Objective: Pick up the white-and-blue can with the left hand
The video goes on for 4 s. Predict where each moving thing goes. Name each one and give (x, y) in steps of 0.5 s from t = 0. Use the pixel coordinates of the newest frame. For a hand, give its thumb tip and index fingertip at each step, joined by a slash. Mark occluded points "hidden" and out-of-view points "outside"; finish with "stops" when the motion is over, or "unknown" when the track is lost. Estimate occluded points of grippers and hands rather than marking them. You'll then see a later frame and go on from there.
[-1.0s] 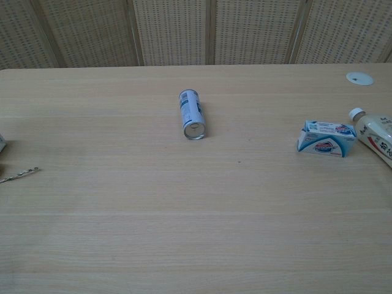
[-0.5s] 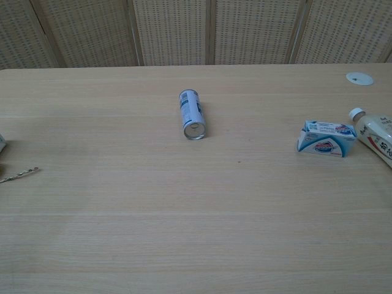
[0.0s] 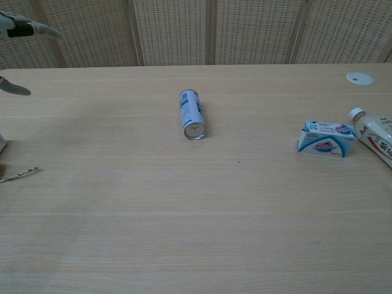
white-and-blue can: (192, 114) (192, 114) (192, 114) (192, 114) (192, 114) (183, 115) (166, 110) (157, 89) (145, 61)
five-fingered robot hand: (30, 93)/(61, 37) (104, 105)/(141, 58) (146, 118)/(186, 80) (166, 131)/(207, 98) (169, 134)/(212, 106) (162, 133)/(200, 113) (154, 124)/(177, 112) (150, 103)/(169, 87) (142, 74)/(157, 55)

